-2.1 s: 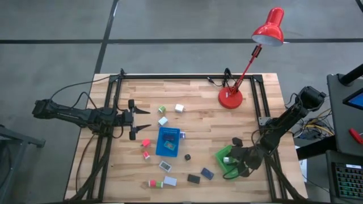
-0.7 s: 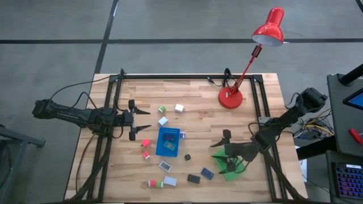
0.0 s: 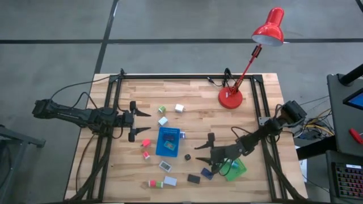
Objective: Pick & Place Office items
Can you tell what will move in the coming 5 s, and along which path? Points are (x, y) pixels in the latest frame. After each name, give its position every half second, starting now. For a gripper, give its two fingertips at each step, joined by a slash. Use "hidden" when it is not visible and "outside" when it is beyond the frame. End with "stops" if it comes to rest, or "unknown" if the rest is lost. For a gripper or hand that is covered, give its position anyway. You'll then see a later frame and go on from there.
pink charger plug: (146, 143) (146, 143) (146, 143) (146, 143) (146, 143) hidden hidden hidden hidden (155, 130) (162, 132)
robot's left gripper: (151, 116)/(151, 128) (152, 120)/(151, 131) (149, 128)/(148, 137) (146, 132)/(147, 142) (145, 134)/(147, 144) (144, 134)/(146, 144) (142, 135)/(145, 143) (146, 133)/(147, 138) (149, 130)/(150, 135) (151, 127)/(153, 132) (163, 130)/(163, 136)

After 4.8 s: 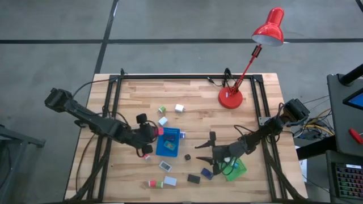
pink charger plug: (159, 131) (166, 135) (171, 135) (181, 138) (186, 137) stops
robot's left gripper: (158, 128)/(159, 134) (166, 132)/(166, 138) (172, 132)/(172, 138) (182, 134)/(182, 141) (187, 134)/(187, 140) (187, 134)/(187, 141) (187, 134)/(187, 141) (187, 134)/(187, 140) (187, 134)/(187, 140) (186, 135)/(186, 142) (183, 131)/(181, 146)
robot's right gripper: (196, 156)/(195, 148) (190, 147)/(190, 138) (187, 141)/(186, 130) (187, 142)/(186, 130) (186, 142)/(186, 131) (186, 142)/(186, 132) (186, 142)/(185, 133) (185, 140)/(185, 134) stops

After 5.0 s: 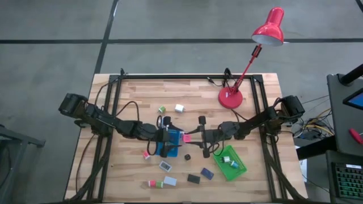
pink charger plug: (187, 138) (188, 142) (194, 143) (200, 144) (208, 146) (218, 153) hidden hidden hidden (223, 163) (223, 163)
robot's right gripper: (186, 141)/(185, 135) (187, 145)/(186, 139) (192, 145)/(191, 140) (200, 146)/(199, 141) (208, 148)/(207, 143) (219, 155)/(218, 149) (223, 163)/(222, 157) (225, 164)/(224, 159) stops

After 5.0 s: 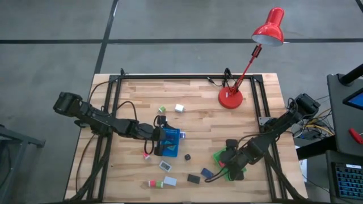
robot's right gripper: (225, 167)/(225, 159) (220, 175)/(219, 165) (211, 179)/(211, 169) (207, 178)/(209, 168) (207, 179)/(210, 166) (209, 179)/(212, 167) (207, 181)/(211, 169) (208, 180)/(211, 169) (210, 181)/(212, 173) (209, 182)/(211, 174) (206, 181)/(207, 173)

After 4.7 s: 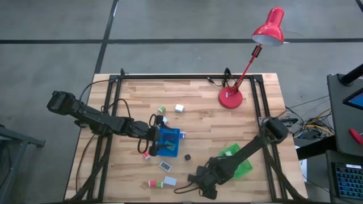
dark blue box: hidden hidden hidden hidden (183, 153) (175, 144) (173, 138) stops
robot's left gripper: (174, 131)/(171, 145) (174, 132)/(171, 146) (174, 132)/(171, 146) (172, 131)/(169, 145) (161, 127)/(158, 142) (162, 129)/(159, 144) (169, 128)/(167, 143) (173, 129)/(170, 144) (172, 135)/(171, 138) stops
robot's right gripper: (207, 185)/(209, 177) (205, 180)/(207, 172) (206, 175)/(206, 173) (197, 164)/(197, 163) (182, 154)/(182, 152) (175, 142)/(175, 140) (174, 140)/(174, 138) (172, 136)/(173, 135) (172, 137)/(173, 135) (172, 136)/(172, 135) (172, 141)/(173, 131)

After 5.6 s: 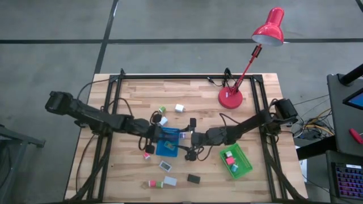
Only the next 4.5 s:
robot's left gripper: (169, 136)/(169, 138) (166, 135)/(165, 138) (165, 138)/(164, 141) (164, 139)/(163, 141) (164, 139)/(163, 142) (166, 138)/(163, 146) (166, 135)/(164, 143) (171, 132)/(169, 140) (171, 130)/(170, 139) (165, 129)/(164, 138)
robot's right gripper: (174, 144)/(174, 132) (178, 143)/(178, 132) (179, 144)/(179, 132) (180, 144)/(180, 132) (180, 144)/(180, 133) (180, 144)/(180, 133) (180, 144)/(180, 133) (181, 145)/(180, 134) (182, 149)/(182, 138) (188, 159)/(187, 148)

